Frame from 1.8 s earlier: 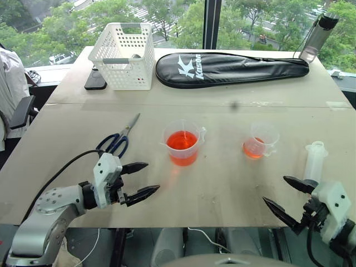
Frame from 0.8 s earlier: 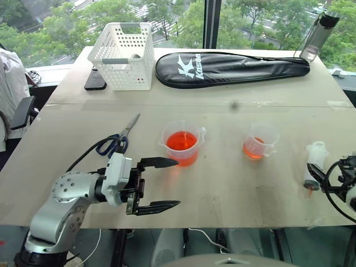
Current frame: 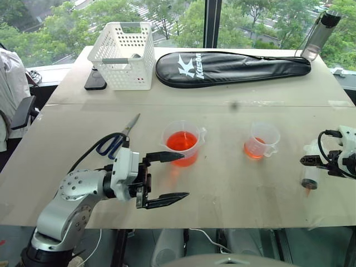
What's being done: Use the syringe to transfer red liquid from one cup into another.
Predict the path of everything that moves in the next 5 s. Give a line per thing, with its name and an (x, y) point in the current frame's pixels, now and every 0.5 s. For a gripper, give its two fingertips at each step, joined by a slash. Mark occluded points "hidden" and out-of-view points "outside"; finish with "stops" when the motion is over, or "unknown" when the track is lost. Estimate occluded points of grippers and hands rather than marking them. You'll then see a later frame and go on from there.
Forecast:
large plastic syringe: (311, 165) (280, 129) (249, 94) (202, 75) (176, 92) (165, 96) (166, 94) (168, 98) (171, 99) (172, 96) (173, 94)
left gripper: (185, 156)/(190, 193) (171, 121)/(175, 145) (156, 86)/(160, 97) (144, 56)/(147, 59) (139, 50)/(144, 59) (146, 56)/(153, 73) (152, 59)/(158, 74) (155, 64)/(159, 71) (157, 67)/(160, 72) (158, 64)/(161, 69) (160, 60)/(163, 64)
right gripper: (300, 161)/(304, 160) (266, 131)/(275, 127) (233, 102)/(247, 95) (186, 87)/(202, 76) (165, 103)/(179, 89) (156, 106)/(169, 90) (157, 104)/(170, 89) (159, 108)/(172, 93) (162, 109)/(173, 94) (163, 105)/(174, 91) (163, 102)/(175, 89)

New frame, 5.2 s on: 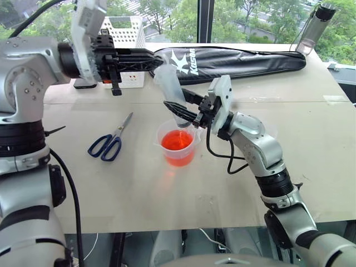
large plastic syringe: (173, 93) (174, 95) (171, 94) (168, 94) (171, 100) (178, 110) (177, 115) (177, 117) (177, 114) (171, 113) (171, 105)
left gripper: (161, 58)/(164, 62) (162, 57)/(166, 61) (159, 55)/(162, 60) (158, 57)/(161, 61) (163, 65)/(167, 70) (173, 76)/(177, 83) (171, 83)/(175, 90) (170, 85)/(174, 92) (168, 78)/(172, 86) (157, 79)/(160, 94) (144, 109)/(149, 124)
right gripper: (163, 101)/(175, 88) (164, 104)/(177, 90) (162, 104)/(175, 90) (156, 111)/(170, 90) (156, 113)/(171, 92) (158, 111)/(174, 95) (157, 117)/(173, 100) (158, 119)/(173, 103) (158, 120)/(173, 105) (152, 123)/(167, 107) (150, 113)/(167, 99)

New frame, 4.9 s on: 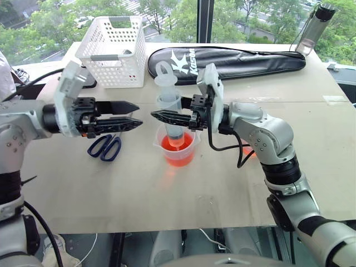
large plastic syringe: (171, 106) (172, 105) (170, 104) (172, 102) (173, 101) (166, 96) (175, 61) (242, 57) (270, 72) (284, 88) (289, 97)
left gripper: (140, 108)/(144, 122) (164, 112)/(170, 130) (170, 105)/(184, 130) (173, 106)/(185, 126) (176, 107)/(186, 121) (169, 104)/(179, 117) (176, 72)/(189, 84) (244, 64)/(255, 74) (269, 77)/(278, 89) (279, 93)/(288, 108) (282, 101)/(291, 116)
right gripper: (150, 113)/(166, 100) (151, 111)/(167, 98) (149, 112)/(166, 98) (148, 114)/(167, 94) (147, 116)/(168, 90) (175, 103)/(188, 81) (224, 84)/(244, 71) (287, 81)/(314, 72) (304, 80)/(329, 68) (309, 77)/(330, 62) (316, 76)/(336, 60)

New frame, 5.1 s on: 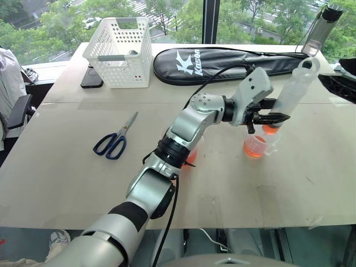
large plastic syringe: (289, 97) (288, 101) (285, 102) (285, 105) (285, 106) (284, 105) (281, 108) (277, 116) (283, 110) (287, 95) (281, 78)
left gripper: (282, 102)/(290, 117) (280, 105)/(288, 120) (277, 105)/(285, 120) (278, 107)/(286, 122) (278, 108)/(286, 122) (277, 108)/(285, 122) (275, 109)/(284, 122) (274, 112)/(282, 126) (280, 107)/(289, 121) (286, 94)/(295, 107) (282, 80)/(291, 89)
right gripper: (318, 76)/(338, 60) (303, 69)/(311, 63) (297, 70)/(305, 66) (296, 76)/(310, 64) (300, 77)/(309, 67) (299, 76)/(306, 67) (293, 80)/(300, 72) (286, 91)/(289, 84) (284, 93)/(297, 78) (293, 98)/(320, 74) (325, 101)/(350, 86)

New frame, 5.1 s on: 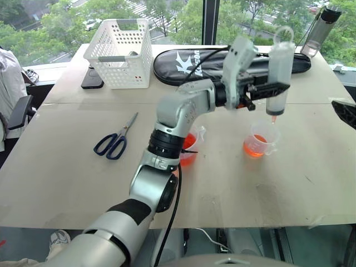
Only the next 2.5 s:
large plastic syringe: (279, 75) (216, 81) (140, 99) (128, 129) (148, 149) (154, 152)
left gripper: (281, 77)/(290, 86) (218, 79)/(226, 85) (144, 96)/(150, 100) (131, 127)/(137, 132) (151, 144)/(156, 149) (136, 139)/(146, 147)
right gripper: (332, 101)/(355, 88) (304, 121)/(323, 101) (269, 146)/(281, 113) (251, 170)/(259, 129) (251, 185)/(260, 146) (286, 188)/(300, 156)

